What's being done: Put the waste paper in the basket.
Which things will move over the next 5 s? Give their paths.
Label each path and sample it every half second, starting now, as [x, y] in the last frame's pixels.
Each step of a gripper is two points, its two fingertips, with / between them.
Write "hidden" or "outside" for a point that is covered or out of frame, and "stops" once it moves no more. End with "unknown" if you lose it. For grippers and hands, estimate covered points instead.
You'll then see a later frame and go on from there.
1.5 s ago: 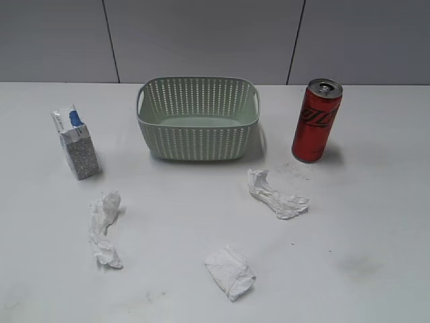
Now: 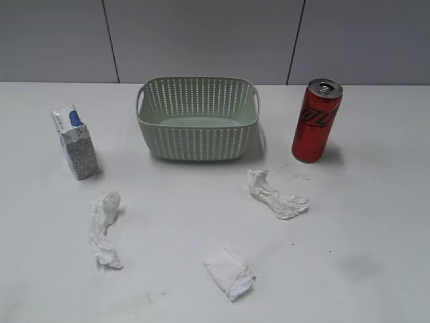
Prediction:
crumpled white tissue: [275, 196] [275, 196] [275, 196] [275, 196] [275, 196] [275, 197] [275, 202] [280, 193] [260, 87] [223, 33] [203, 99]
robot's right gripper: outside outside [313, 181]/[346, 161] [248, 195]/[278, 175] [247, 201]/[275, 182] [248, 202]/[275, 188] [257, 200]/[266, 195] [270, 200]/[271, 200] [248, 67]/[249, 67] [222, 14]/[223, 14] [199, 73]/[227, 62]

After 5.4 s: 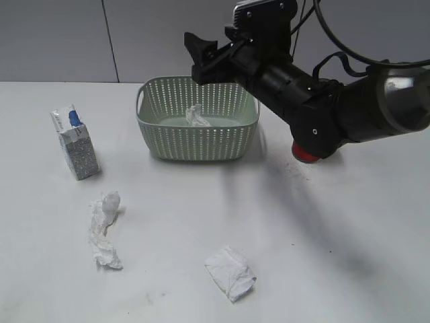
robot's left gripper: outside outside outside outside outside outside outside outside outside [47, 213]/[83, 226] [74, 222]/[109, 230]
robot's right gripper: [194, 40]/[229, 30] [205, 78]/[237, 59] [295, 158]/[329, 142] [416, 171]/outside outside outside outside outside stops

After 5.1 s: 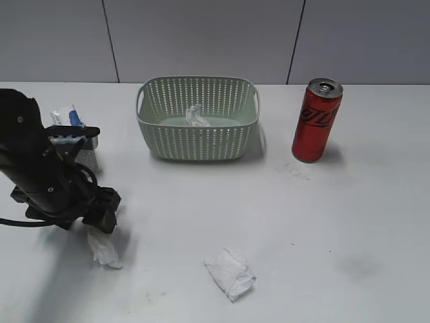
long twisted white tissue: [105, 229] [95, 231] [88, 188] [105, 70] [161, 20] [189, 45] [202, 57] [189, 64] [194, 64] [200, 83] [206, 104]
robot's left gripper: [75, 223]/[110, 231] [86, 228]/[97, 230] [84, 191]/[87, 191] [88, 35]/[91, 35] outside [188, 39]/[194, 43] [179, 38]/[209, 55] [164, 59]/[194, 60] [165, 55]/[201, 60] [153, 42]/[192, 47] [155, 56]/[190, 62]

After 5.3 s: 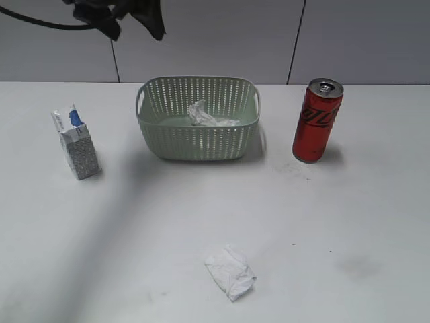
robot's left gripper: [124, 33]/[160, 38] outside/[31, 6] outside outside stops
robot's right gripper: outside outside outside outside outside outside outside [400, 221]/outside [273, 238]/[304, 216] [212, 280]/[242, 248] [216, 288]/[243, 256]

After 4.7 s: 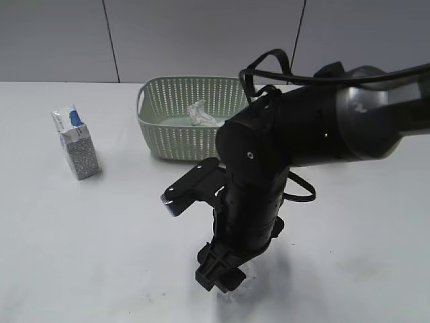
folded white tissue: [230, 272] [231, 272] [224, 253] hidden hidden [183, 77] [183, 120] stops
robot's right gripper: [219, 288]/[246, 255] [219, 290]/[245, 257] [225, 277]/[236, 263] [179, 173]/[179, 173] [185, 58]/[185, 58] [185, 88]/[189, 87] [186, 118]/[217, 105] [195, 77]/[230, 64] [265, 22]/[303, 12] [353, 11]/[390, 13] [422, 29]/outside

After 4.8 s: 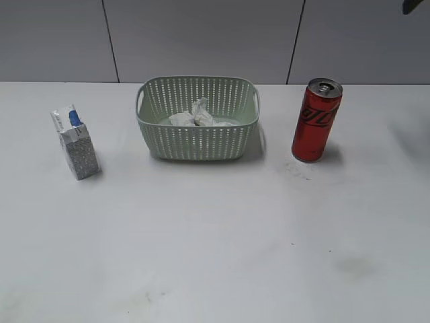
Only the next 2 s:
robot's right gripper: [405, 8]/outside outside outside outside outside

